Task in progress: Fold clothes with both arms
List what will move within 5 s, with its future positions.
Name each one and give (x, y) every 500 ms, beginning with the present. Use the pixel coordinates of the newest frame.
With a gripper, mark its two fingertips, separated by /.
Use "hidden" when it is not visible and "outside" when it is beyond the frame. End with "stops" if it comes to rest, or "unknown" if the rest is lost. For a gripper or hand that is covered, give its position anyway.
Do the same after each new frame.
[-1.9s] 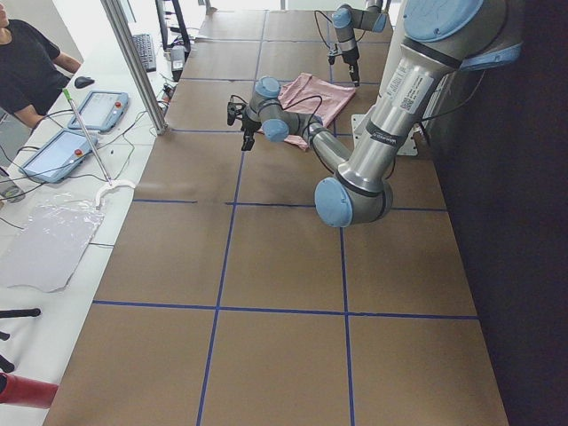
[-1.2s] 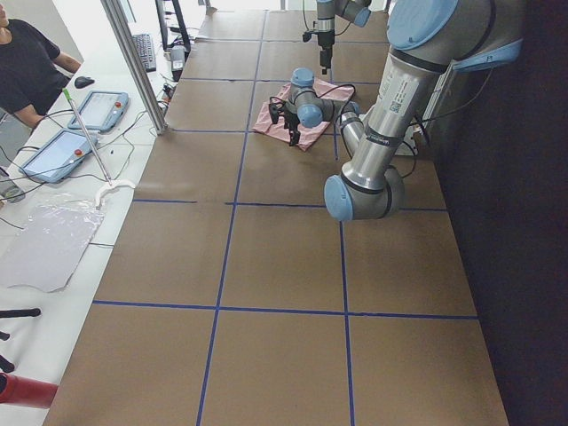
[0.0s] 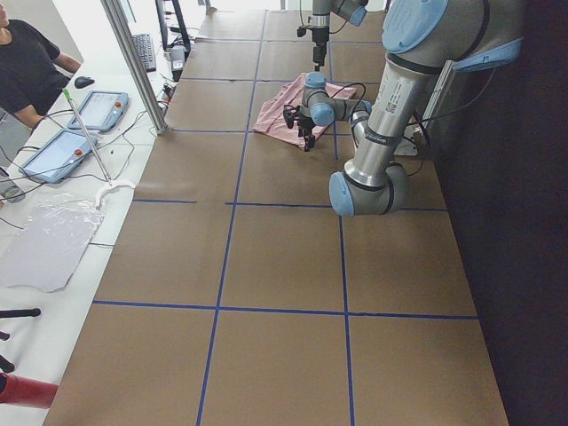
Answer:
pink shirt: (304, 110) (304, 110) (304, 111) (296, 116) (288, 121) (278, 125) (267, 129) (262, 131) stops
robot's left gripper: (306, 151)/(301, 138) (307, 152)/(302, 141) (305, 147)/(304, 146) (293, 146)/(293, 145) (257, 148)/(257, 147) (222, 144)/(222, 143) (209, 138)/(209, 138) (205, 138)/(205, 132) (225, 145)/(225, 128) (276, 147)/(271, 130) (310, 153)/(302, 138)
robot's right gripper: (318, 72)/(322, 67) (318, 72)/(322, 67) (317, 72)/(321, 67) (316, 73)/(320, 68) (312, 69)/(317, 65) (309, 67)/(314, 63) (308, 66)/(313, 62) (306, 66)/(312, 62) stops

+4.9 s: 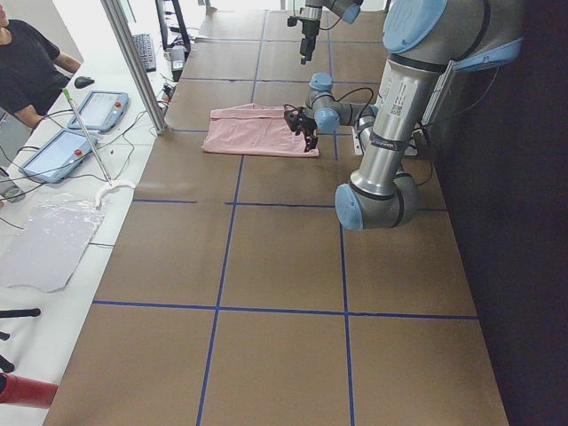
robot's left gripper: (307, 152)/(299, 137) (319, 158)/(310, 145) (320, 160)/(311, 147) (320, 159)/(312, 147) (317, 155)/(315, 152) (316, 148)/(315, 147) (316, 142)/(315, 142) stops
robot's right gripper: (304, 65)/(309, 62) (303, 64)/(308, 61) (302, 64)/(308, 61) (301, 63)/(307, 60) (301, 63)/(307, 60) (301, 65)/(307, 62) (303, 80)/(310, 74) (304, 104)/(313, 96) (304, 116)/(313, 107) stops

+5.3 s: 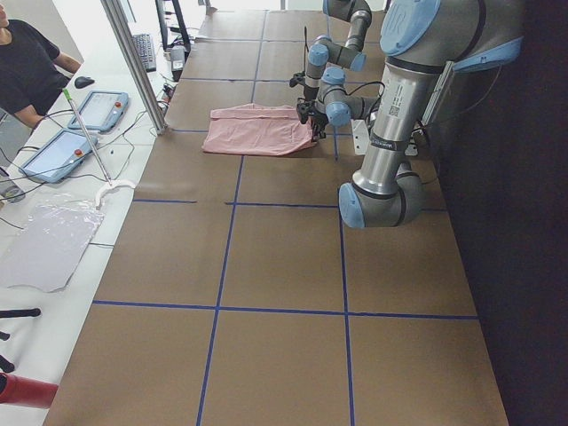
pink shirt: (260, 130) (260, 130) (261, 130) (267, 131) (273, 131) (278, 132) (271, 133) (264, 134) (258, 133) (251, 130) (246, 128)
robot's left gripper: (314, 142)/(313, 141) (313, 142)/(313, 141) (314, 141)/(314, 140) (318, 138)/(318, 137) (335, 133)/(335, 133) (332, 132)/(332, 132) (314, 133)/(313, 133) (298, 133)/(298, 133) (254, 141)/(253, 139) (233, 150)/(229, 138) (228, 152)/(224, 134)
robot's right gripper: (306, 120)/(310, 116) (308, 118)/(308, 118) (307, 116)/(307, 115) (309, 113)/(310, 113) (321, 110)/(321, 109) (319, 110)/(319, 109) (306, 106)/(306, 105) (287, 106)/(288, 106) (245, 111)/(246, 111) (217, 105)/(225, 101) (209, 90)/(219, 84)

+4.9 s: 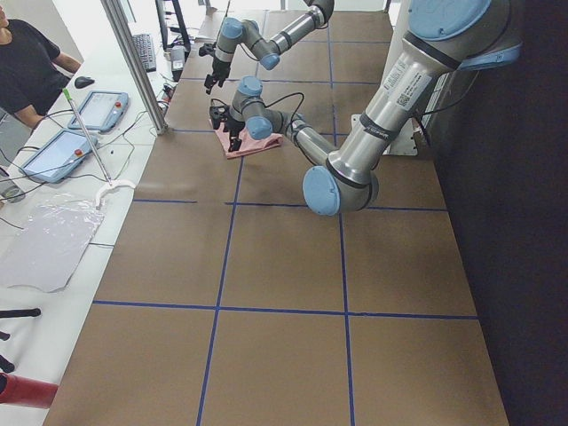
robot's left gripper: (231, 151)/(226, 133) (212, 161)/(212, 141) (207, 187)/(214, 166) (198, 218)/(214, 197) (209, 261)/(226, 238) (223, 292)/(237, 265) (233, 321)/(247, 292) (237, 324)/(250, 294) (237, 324)/(250, 294) (237, 322)/(246, 290) (238, 317)/(246, 285)
robot's right gripper: (209, 95)/(221, 88) (216, 63)/(222, 54) (247, 32)/(246, 23) (269, 13)/(267, 6) (275, 11)/(273, 5) (277, 13)/(275, 6) (278, 13)/(277, 7) (281, 14)/(280, 8) stops

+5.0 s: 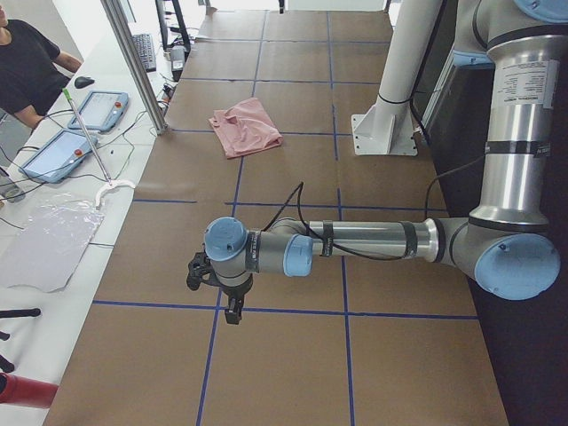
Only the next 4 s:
robot's left gripper: (238, 316)/(246, 285) (235, 311)/(244, 280) (232, 298)/(242, 268) stops

